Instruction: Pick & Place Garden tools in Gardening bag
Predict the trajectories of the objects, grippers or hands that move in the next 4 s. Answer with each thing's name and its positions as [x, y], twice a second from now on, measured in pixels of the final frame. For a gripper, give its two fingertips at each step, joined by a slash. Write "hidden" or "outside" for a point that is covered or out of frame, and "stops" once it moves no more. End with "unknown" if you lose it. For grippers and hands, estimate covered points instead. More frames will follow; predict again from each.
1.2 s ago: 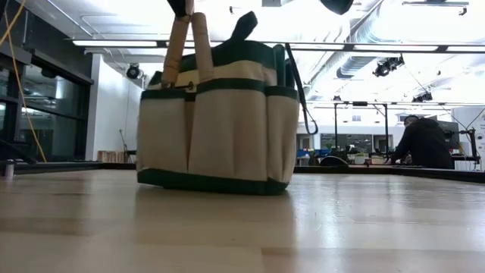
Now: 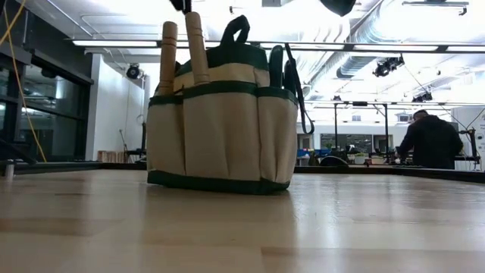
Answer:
robot's left gripper: [188, 17]/[181, 13] outside [184, 17]/outside [173, 52]/[177, 38] [157, 66]/[160, 52] [144, 65]/[148, 51] [133, 57]/[135, 44] [125, 73]/[119, 58] [125, 73]/[118, 57]
robot's right gripper: outside outside/[345, 8] [375, 5]/[370, 27] [370, 47]/[367, 65] [367, 86]/[367, 101] [368, 95]/[369, 108] [375, 88]/[374, 102] [369, 70]/[367, 84] [365, 72]/[365, 86]

